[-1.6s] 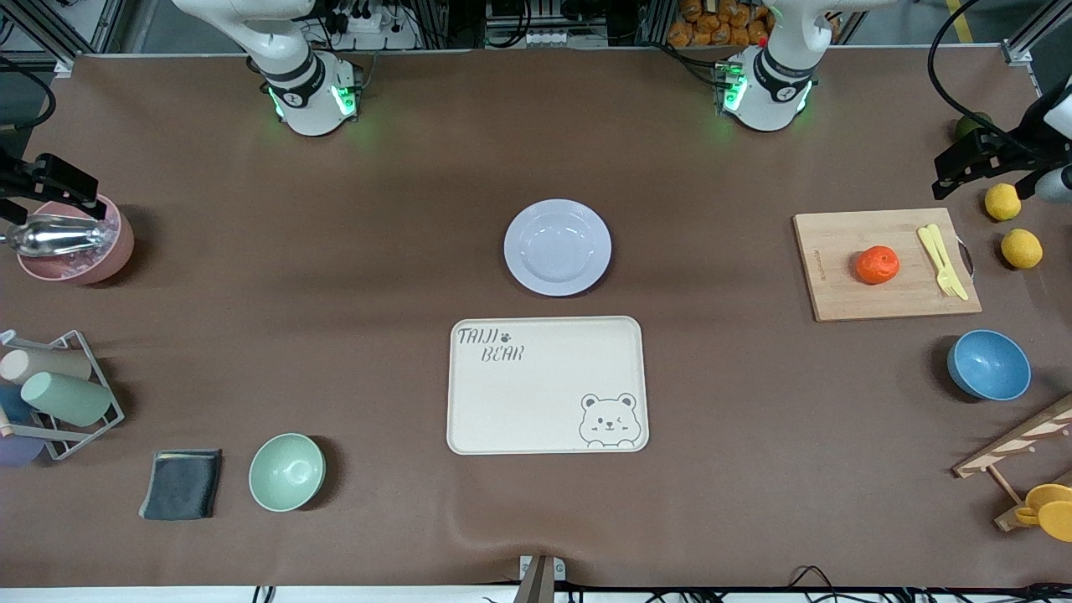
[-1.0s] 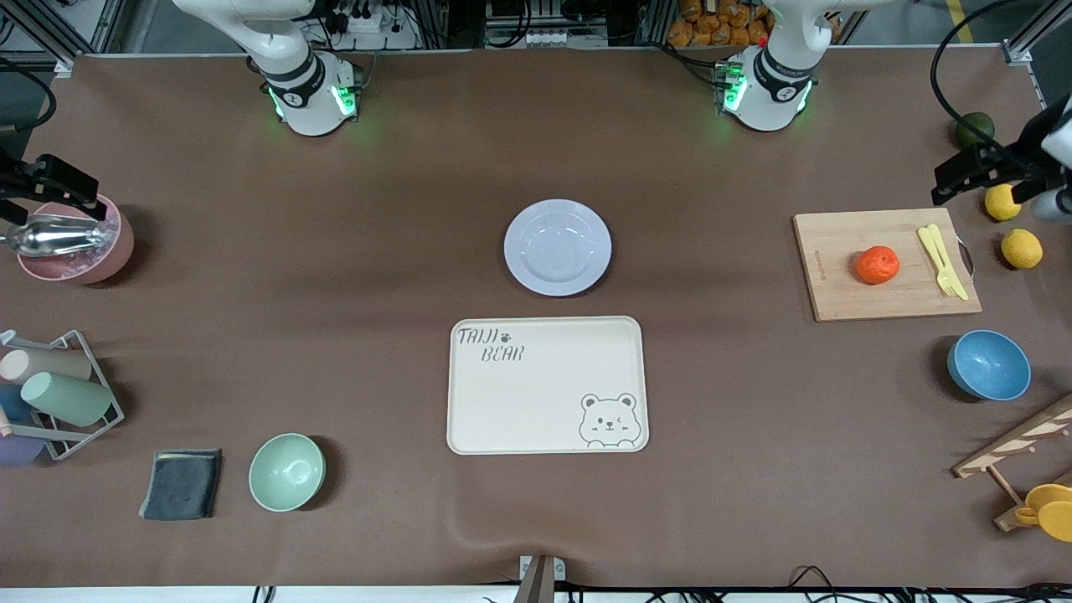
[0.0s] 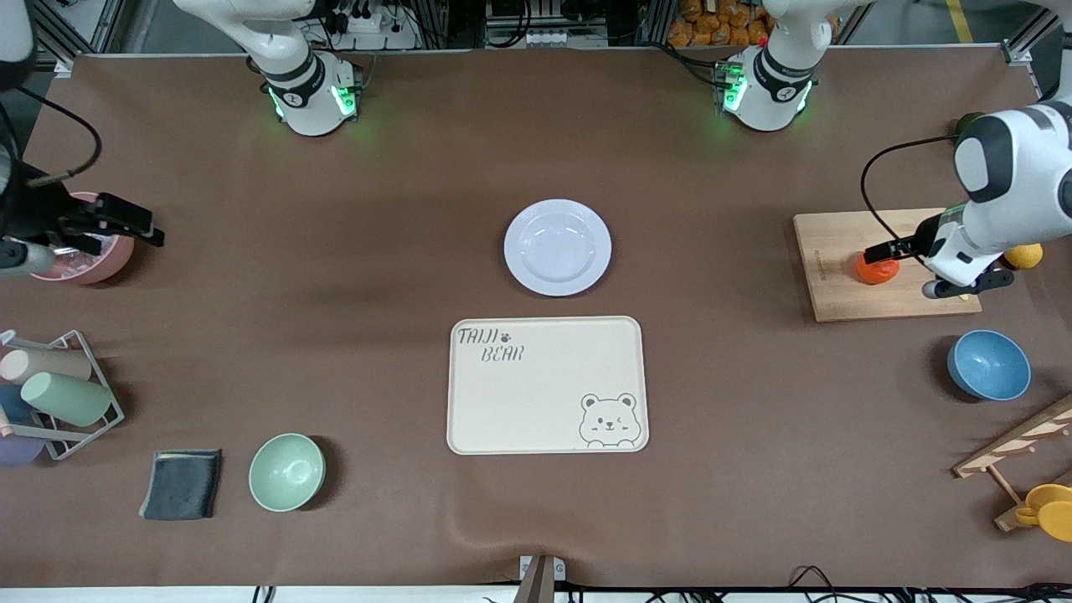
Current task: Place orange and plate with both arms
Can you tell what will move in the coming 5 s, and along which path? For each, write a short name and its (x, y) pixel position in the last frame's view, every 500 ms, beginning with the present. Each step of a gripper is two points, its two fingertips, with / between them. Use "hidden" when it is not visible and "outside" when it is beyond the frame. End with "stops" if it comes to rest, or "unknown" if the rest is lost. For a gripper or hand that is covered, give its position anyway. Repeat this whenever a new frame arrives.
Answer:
orange: (878, 265) (878, 265) (878, 265) (878, 265) (878, 265) (878, 265) (875, 269) (804, 281) hidden hidden hidden
robot's left gripper: (870, 259)/(915, 250) (864, 267)/(908, 260) (862, 268)/(907, 262) (856, 268)/(900, 262) (859, 269)/(904, 265) (859, 268)/(903, 264) (863, 270)/(896, 267) (804, 292)/(839, 288) (653, 279)/(688, 274) (566, 269)/(597, 257) (539, 259)/(568, 245)
robot's right gripper: (101, 248)/(159, 240) (146, 270)/(202, 261) (157, 290)/(210, 282) (165, 300)/(217, 293) (165, 300)/(217, 293) (165, 300)/(217, 293) (165, 300)/(217, 293) (165, 300)/(217, 293) (166, 301)/(219, 293) (207, 293)/(253, 286) (296, 264)/(325, 263)

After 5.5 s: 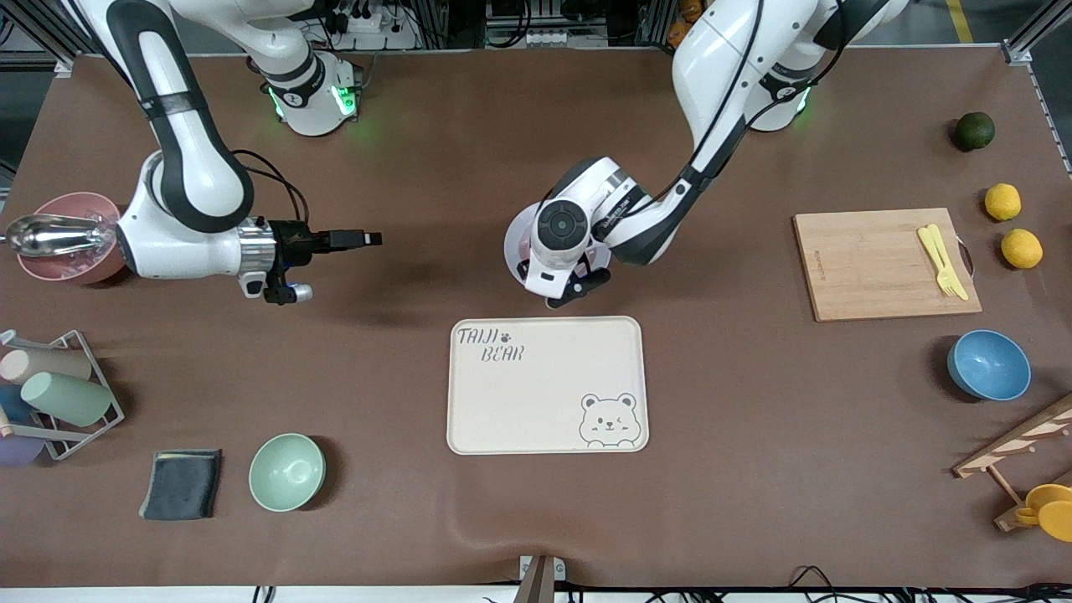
orange: hidden (551, 251) (551, 251) (552, 251) (552, 251) (562, 258) (570, 287) (550, 348) (529, 399) stops
pale lavender plate: (558, 246) (558, 246) (558, 246) (558, 246) (559, 246) (567, 250) (575, 275) (560, 337) (538, 389) stops
robot's left gripper: (535, 269)/(572, 249) (597, 302)/(638, 273) (700, 320)/(747, 296) (818, 274)/(879, 264) (884, 219)/(952, 209) (910, 204)/(979, 195) (907, 198)/(975, 189) (908, 197)/(980, 187) (903, 205)/(973, 196) stops
robot's right gripper: (357, 242)/(382, 238) (419, 239)/(442, 234) (480, 236)/(501, 230) (499, 239)/(518, 234) (515, 244)/(531, 241) (532, 247)/(534, 247) (537, 264)/(539, 264) (525, 335)/(528, 335) (498, 379)/(500, 379) (509, 371)/(516, 370) (489, 379)/(510, 377)

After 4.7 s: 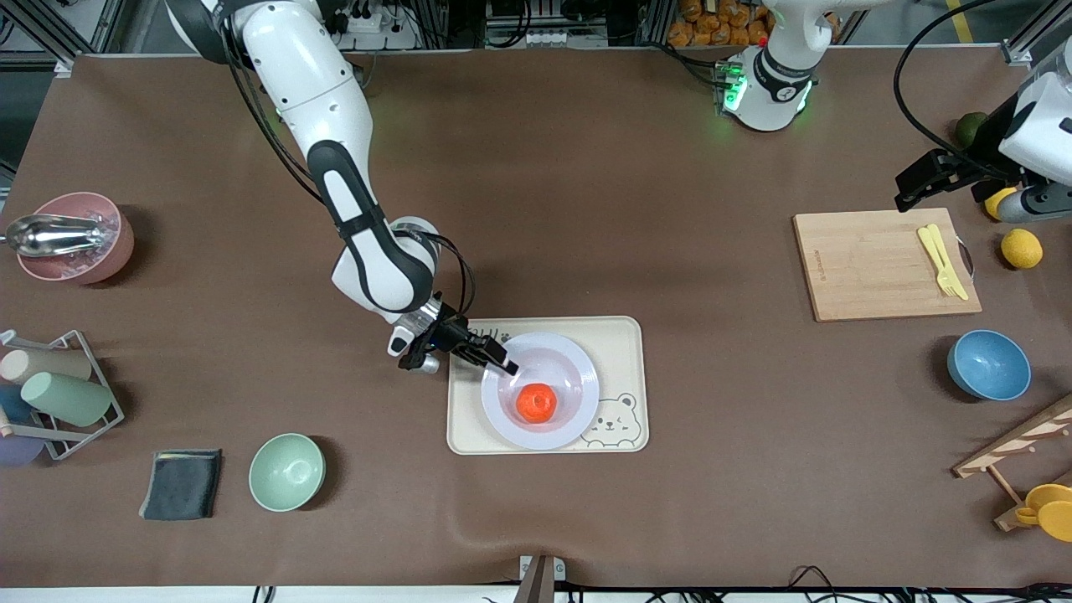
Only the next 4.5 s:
robot's right gripper: (507, 371)/(517, 371) (471, 388)/(498, 383) (434, 402)/(468, 388) (378, 411)/(418, 387) (306, 398)/(344, 368) (266, 356)/(313, 334) (245, 305)/(289, 307) (158, 290)/(210, 298) (93, 260)/(159, 261) (34, 230)/(105, 228)

